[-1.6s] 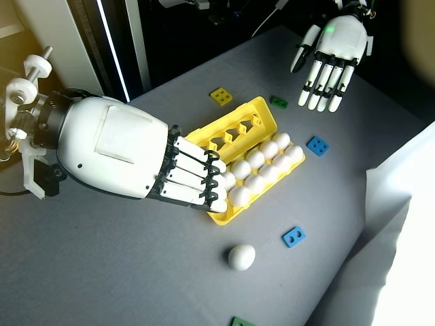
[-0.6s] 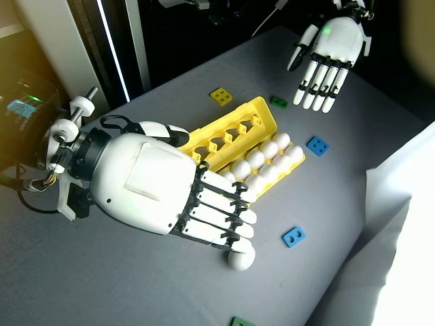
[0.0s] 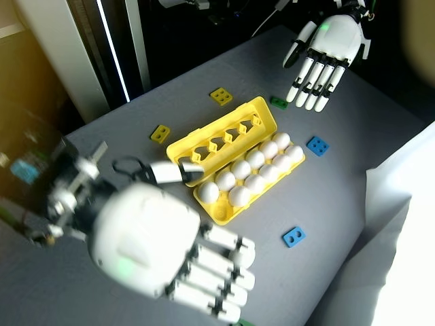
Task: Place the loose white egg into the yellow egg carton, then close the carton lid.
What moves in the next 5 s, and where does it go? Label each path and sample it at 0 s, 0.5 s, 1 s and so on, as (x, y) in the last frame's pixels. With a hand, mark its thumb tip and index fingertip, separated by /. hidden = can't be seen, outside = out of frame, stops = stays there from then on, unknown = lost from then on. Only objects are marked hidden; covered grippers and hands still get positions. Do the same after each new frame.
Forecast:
left robot hand: (203, 173)/(254, 247) (215, 196)/(262, 262) (226, 219)/(270, 277) (237, 237)/(275, 288) (245, 239)/(267, 284) (248, 237)/(259, 277) (244, 237)/(253, 274) (240, 235)/(250, 272) stops
right robot hand: (284, 67)/(288, 101) (280, 65)/(280, 99) (276, 63)/(273, 97) (272, 62)/(266, 95) (270, 62)/(263, 95) stops

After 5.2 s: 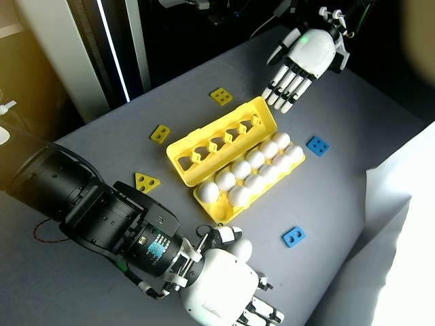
white egg: (239, 251) (238, 231) (238, 212) (231, 200) (223, 201) (222, 206) hidden hidden hidden hidden (222, 209)
yellow egg carton lid: (222, 141) (222, 141) (222, 141) (222, 141) (222, 141) (222, 141) (222, 141) (222, 141) (228, 141) (234, 141) (245, 147)
left robot hand: (241, 234)/(248, 270) (237, 215)/(249, 250) (234, 197)/(249, 230) (227, 185)/(244, 217) (220, 184)/(236, 217) (230, 181)/(247, 220) (240, 166)/(281, 226) (184, 150)/(251, 209) (161, 141)/(233, 200) (138, 132)/(214, 190) (122, 126)/(200, 183)
right robot hand: (268, 65)/(263, 98) (268, 65)/(263, 98) (267, 65)/(263, 98) (267, 65)/(262, 98) (267, 65)/(262, 98) (267, 65)/(262, 98) (264, 65)/(259, 98) (256, 67)/(249, 99) (253, 68)/(247, 101) (251, 69)/(244, 103) (251, 70)/(245, 105)

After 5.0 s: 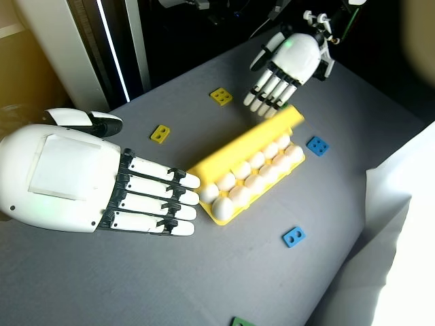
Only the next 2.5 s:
yellow egg carton lid: (245, 147) (249, 161) (252, 171) stops
left robot hand: (122, 126)/(200, 183) (122, 126)/(199, 179) (123, 126)/(199, 176) (123, 126)/(197, 174) (117, 126)/(193, 169) (113, 123)/(187, 162)
right robot hand: (251, 70)/(245, 105) (262, 88)/(264, 122) (274, 96)/(280, 131) (285, 67)/(289, 102) (283, 38)/(282, 72) (280, 39)/(279, 73)

